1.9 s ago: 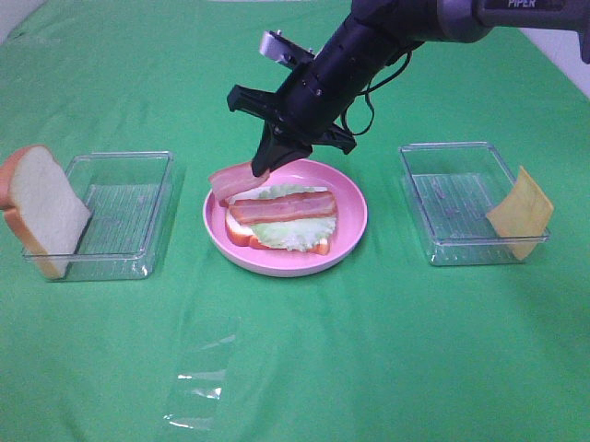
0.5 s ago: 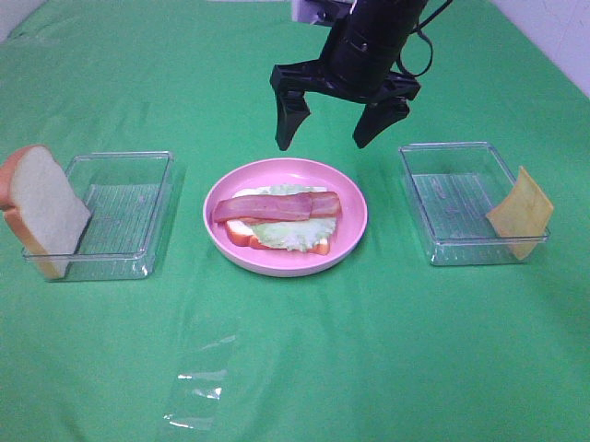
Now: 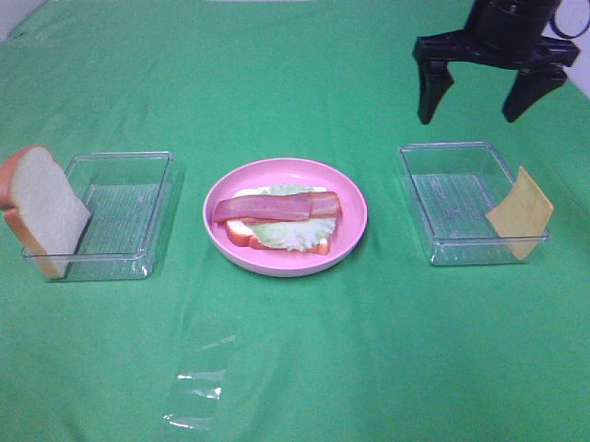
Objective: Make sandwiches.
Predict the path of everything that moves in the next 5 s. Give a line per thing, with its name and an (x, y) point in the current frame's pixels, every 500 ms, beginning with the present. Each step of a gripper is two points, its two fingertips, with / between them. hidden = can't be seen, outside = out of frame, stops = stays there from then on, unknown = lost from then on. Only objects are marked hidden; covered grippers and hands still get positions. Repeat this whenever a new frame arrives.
yellow cheese slice: (521, 213) (521, 213) (521, 213) (521, 213) (521, 213) (520, 213) (514, 187) (417, 135) (292, 135) (271, 176) (271, 192)
right gripper: (425, 123)/(509, 122) (488, 161)/(571, 163) (498, 182)/(565, 183) (507, 203)/(558, 202) (524, 211)/(546, 206) (530, 213)/(541, 210) (525, 187)/(530, 187) (425, 136)/(429, 139) (297, 136)/(300, 140) (272, 175)/(276, 179) (265, 183)/(286, 196)

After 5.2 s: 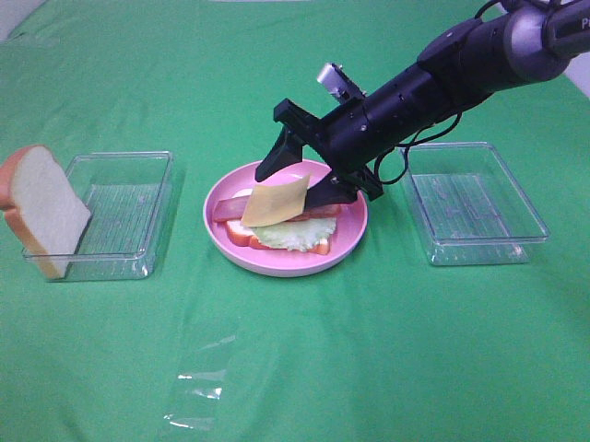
right gripper: (257, 180)/(302, 207) (305, 170)/(377, 186) (501, 143)/(588, 151) outside outside outside outside outside outside outside outside

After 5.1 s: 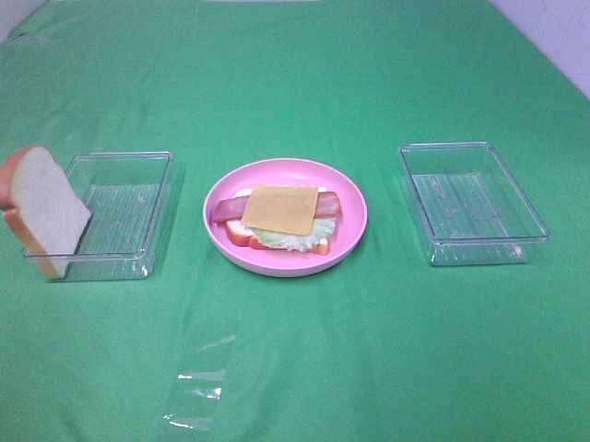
white bread slice: (43, 210) (43, 210) (43, 210) (43, 210) (43, 210) (45, 211) (47, 212) (59, 182) (84, 117) (198, 84) (284, 138)
left gripper: outside outside outside (0, 180)/(47, 181) (2, 208)/(76, 211) (11, 213)/(68, 214) (21, 215)/(54, 214) (37, 187)/(57, 184) (61, 126)/(82, 120) (175, 98)/(193, 87) (265, 151)/(281, 141)

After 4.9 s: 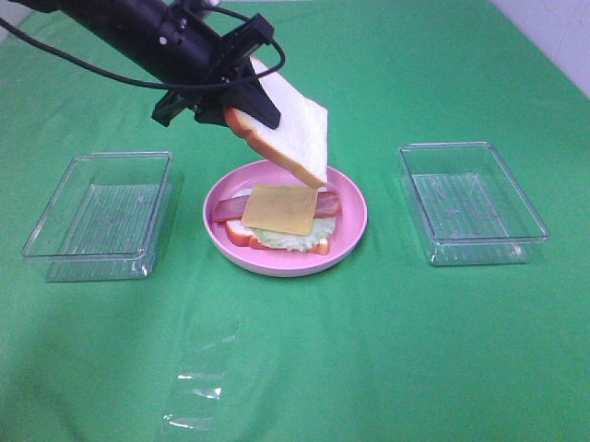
white bread slice: (280, 123) (295, 177) (292, 189) (287, 198) (282, 207) stops
left gripper: (261, 138)/(277, 128) (278, 188)/(294, 178) (243, 171)/(278, 165) (205, 150)/(260, 148) (166, 128)/(242, 131) (101, 95)/(181, 100) (26, 83)/(89, 88) (0, 86)/(42, 90) outside outside outside

